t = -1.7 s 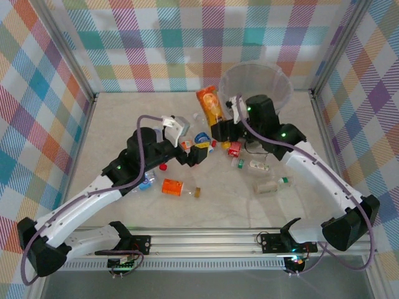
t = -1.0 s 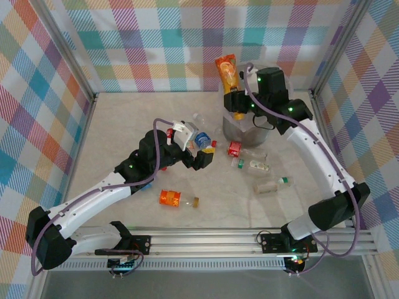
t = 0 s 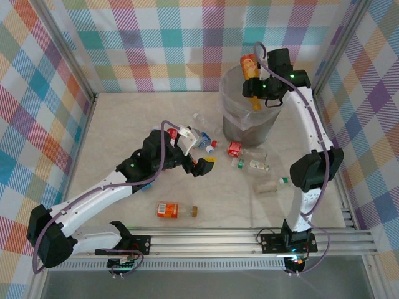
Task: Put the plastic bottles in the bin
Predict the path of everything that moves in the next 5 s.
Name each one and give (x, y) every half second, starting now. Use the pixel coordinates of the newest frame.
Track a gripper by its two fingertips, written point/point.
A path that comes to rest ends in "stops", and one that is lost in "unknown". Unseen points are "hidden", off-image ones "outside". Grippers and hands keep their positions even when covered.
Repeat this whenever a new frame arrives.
orange juice bottle with yellow cap: (251, 80) (245, 96) (242, 102) stops
orange-label clear bottle with gold cap: (176, 211) (175, 214) (175, 218) (175, 222) stops
robot's left gripper: (201, 140)/(215, 159) (200, 141)/(215, 160) (197, 137)/(211, 159) (166, 162)/(179, 184) (168, 185)/(184, 198) (164, 188)/(182, 199) (162, 193)/(181, 203) (172, 205)/(190, 220) (176, 211)/(191, 227) stops
robot's right gripper: (246, 91)/(259, 92) (246, 92)/(265, 93) (240, 103)/(258, 101) (216, 161)/(230, 153) (207, 174)/(220, 166) (209, 184)/(222, 176) (208, 187)/(221, 179) (218, 182)/(233, 177) (227, 194)/(242, 190) (231, 198)/(246, 195) (232, 197)/(247, 195)

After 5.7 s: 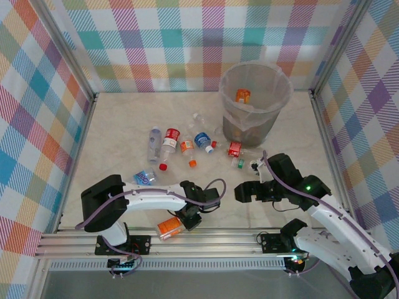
orange-label clear bottle with gold cap: (175, 225) (176, 208) (192, 177) (217, 140) (231, 119) (239, 108) (246, 97) (249, 108) (252, 119) stops
robot's left gripper: (183, 214)/(189, 223) (180, 198)/(189, 204) (190, 168)/(200, 171) (212, 125)/(221, 123) (236, 88)/(243, 81) (241, 78)/(247, 70) (238, 80)/(245, 72) (236, 85)/(248, 72) (243, 74)/(257, 63) (243, 69)/(261, 68) (227, 98)/(242, 112)
robot's right gripper: (235, 194)/(252, 193) (238, 189)/(256, 188) (240, 179)/(258, 176) (252, 167)/(274, 161) (255, 165)/(278, 158) (255, 164)/(278, 157) (255, 164)/(278, 157) (255, 164)/(278, 157) (255, 164)/(277, 158) (253, 163)/(276, 160) (259, 170)/(281, 179)

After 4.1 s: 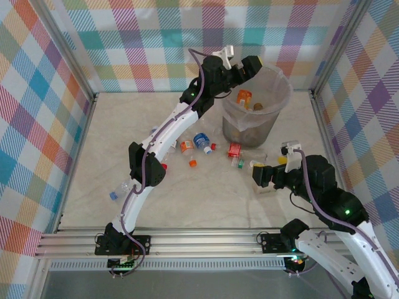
clear bottle with green neck band: (271, 186) (271, 186) (271, 186) (271, 186) (271, 186) (270, 185) (275, 178) (286, 149) (294, 110) (275, 76) (267, 78)
robot's left gripper: (246, 70)/(260, 61) (241, 70)/(259, 72) (224, 107)/(238, 122) (210, 143)/(220, 161) (209, 148)/(218, 168) (209, 148)/(218, 168) (207, 147)/(218, 167) (200, 142)/(214, 162) (194, 134)/(210, 152) stops
robot's right gripper: (254, 165)/(277, 159) (254, 162)/(276, 162) (263, 171)/(285, 183) (277, 175)/(289, 194) (276, 172)/(281, 192) (271, 172)/(275, 191) (273, 172)/(277, 185) (289, 144)/(298, 156) (291, 103)/(305, 109) (261, 69)/(277, 68) (253, 76)/(268, 76)

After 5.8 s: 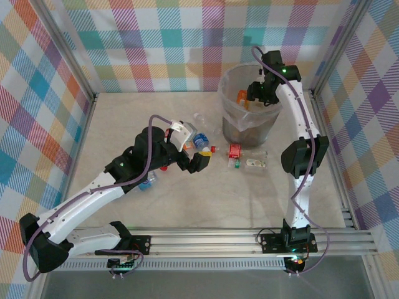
clear bottle with green neck band: (259, 94) (257, 103) (256, 107) hidden (256, 107) stops
white-label clear bottle with green neck band: (249, 164) (249, 164) (249, 164) (249, 164) (249, 164) (248, 164) (247, 164) (246, 165) (244, 169) (241, 173) (240, 174)
robot's left gripper: (194, 135)/(210, 153) (194, 136)/(210, 155) (194, 136)/(210, 155) (194, 137)/(210, 156) (195, 149)/(208, 169) (195, 153)/(207, 172) stops
robot's right gripper: (252, 98)/(265, 100) (249, 100)/(266, 103) (253, 90)/(271, 93) (248, 110)/(267, 110) (248, 148)/(264, 147) (243, 155)/(260, 155) (243, 156)/(260, 157) (239, 163)/(256, 164) (233, 177)/(251, 176) (233, 179)/(251, 175) (234, 180)/(246, 176)

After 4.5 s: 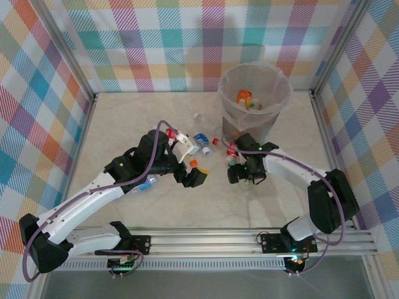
white-label clear bottle with green neck band: (241, 173) (240, 174) (233, 158) (244, 127) (254, 96) (261, 85) (260, 102) hidden hidden (262, 106) (262, 106)
robot's left gripper: (195, 154)/(208, 173) (195, 154)/(208, 173) (186, 146)/(201, 164) (177, 138)/(193, 155) (172, 136)/(190, 152) (174, 139)/(192, 154) (175, 140)/(193, 155) (175, 140)/(193, 156) (176, 140)/(193, 156) (178, 141)/(194, 157) (179, 141)/(195, 158)
robot's right gripper: (233, 179)/(251, 175) (234, 180)/(247, 176) (226, 166)/(238, 162) (217, 123)/(228, 119) (238, 84)/(251, 83) (256, 90)/(270, 91) (256, 91)/(275, 93) (234, 115)/(253, 109) (228, 157)/(245, 147) (231, 163)/(248, 151) (231, 163)/(248, 150)

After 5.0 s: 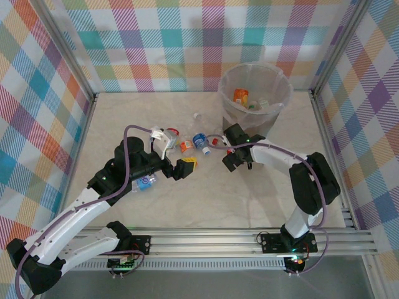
clear cola bottle with red label and cap: (240, 152) (239, 153) (234, 157) (232, 157) (229, 155) (227, 151) (225, 141) (231, 113) (244, 86) (252, 73) (251, 82)
robot's right gripper: (231, 163)/(248, 150) (230, 161)/(245, 148) (228, 163)/(240, 152) (229, 164)/(239, 155) (231, 164)/(240, 156) (226, 160)/(237, 154) (222, 147)/(233, 142) (222, 114)/(236, 108) (237, 76)/(252, 72) (247, 74)/(260, 74) (243, 91)/(254, 94)

